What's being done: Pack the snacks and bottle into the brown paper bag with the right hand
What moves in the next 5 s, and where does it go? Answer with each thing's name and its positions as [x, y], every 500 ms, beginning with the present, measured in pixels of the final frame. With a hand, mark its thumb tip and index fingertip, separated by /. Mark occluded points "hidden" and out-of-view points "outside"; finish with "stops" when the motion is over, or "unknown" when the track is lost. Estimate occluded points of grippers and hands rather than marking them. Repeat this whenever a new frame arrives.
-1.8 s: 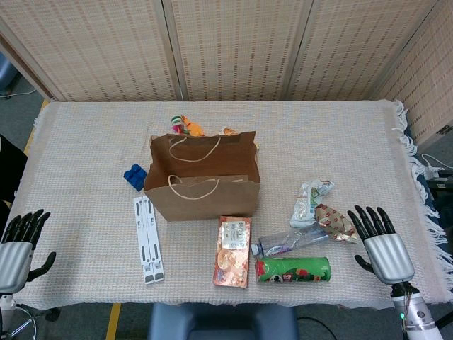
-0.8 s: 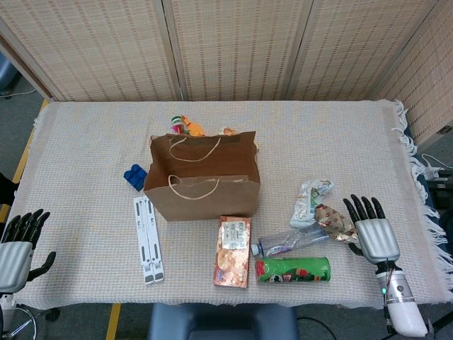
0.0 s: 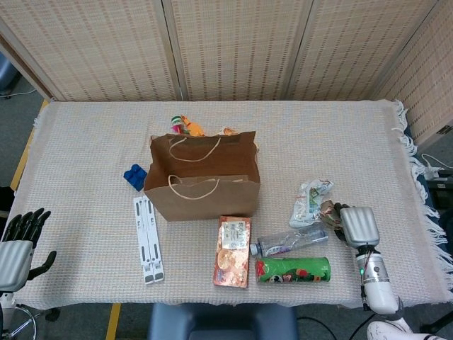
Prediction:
gold and red snack packet: [337, 219] [338, 177] [277, 142] [223, 143] hidden [236, 176] stops
white snack packet: [309, 203] [309, 203] [309, 203] [309, 203] [309, 203] [309, 203] [309, 203] [309, 203] [310, 203] [318, 189] [308, 150]
right robot hand: [336, 230]/[335, 207] [335, 192]/[339, 162] [281, 160]/[279, 128] [230, 156]/[222, 130] [220, 163]/[206, 120] [287, 162]/[279, 108] [311, 183]/[302, 146] [316, 200]/[305, 176] [304, 207]/[294, 187] [320, 197]/[312, 176] [310, 160]/[303, 131]

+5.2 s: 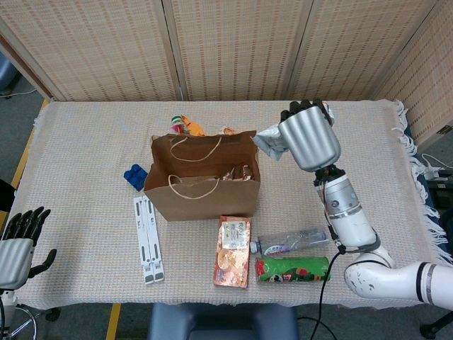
white snack packet: [292, 132] [236, 144] hidden [229, 175] [229, 175] [229, 175] [229, 175] [229, 175] [229, 175] [229, 175] hidden
clear plastic bottle: [290, 242] [290, 242] [290, 242] [290, 242] [290, 242] [290, 242] [287, 242] [292, 234] [293, 198] [232, 149] [188, 153]
right robot hand: [291, 144]/[282, 114] [246, 140]/[217, 132] [247, 147]/[214, 108] [260, 170]/[239, 120] [324, 220]/[302, 173] [316, 242]/[291, 200] [298, 249]/[276, 213] [296, 246]/[282, 220] [297, 210]/[291, 181] [239, 166]/[234, 132] [197, 170]/[190, 138]

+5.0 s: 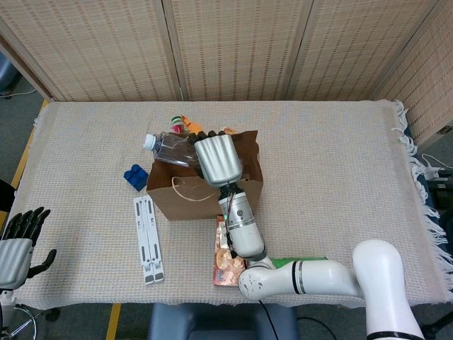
clear plastic bottle: [188, 153] [218, 161] [243, 171] [251, 174] [251, 174] [251, 174] [251, 174] hidden hidden [251, 174] hidden
green chip can: [293, 270] [293, 270] [293, 270] [293, 270] [288, 266] [285, 263] [286, 249] [266, 190] [207, 146] [187, 150] [201, 179]
right robot hand: [197, 170]/[190, 138] [222, 168]/[214, 117] [279, 200]/[267, 145] [316, 247]/[296, 199] [304, 275]/[278, 233] [293, 280]/[271, 245] [291, 265]/[278, 233] [265, 209]/[262, 170] [212, 169]/[210, 127] [194, 166]/[190, 123] [218, 175]/[209, 118]

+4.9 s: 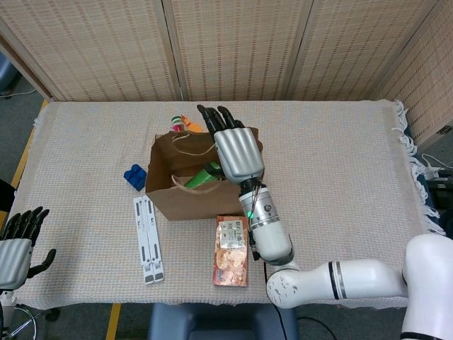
clear plastic bottle: hidden hidden [251, 170] [251, 170] [251, 170] [251, 170] [251, 170] [251, 170] [251, 170] [255, 178] [254, 184]
orange and blue snack box: [231, 251] [231, 251] [231, 251] [231, 251] [231, 251] [228, 252] [216, 249] [196, 217] [189, 168] [205, 162] [213, 164]
right robot hand: [206, 166]/[199, 106] [268, 212]/[249, 163] [289, 242]/[263, 211] [251, 254]/[226, 240] [236, 263]/[206, 254] [236, 263]/[202, 254] [223, 265]/[192, 252] [201, 244]/[170, 214] [192, 193]/[169, 154] [208, 186]/[195, 140] [214, 186]/[205, 127]

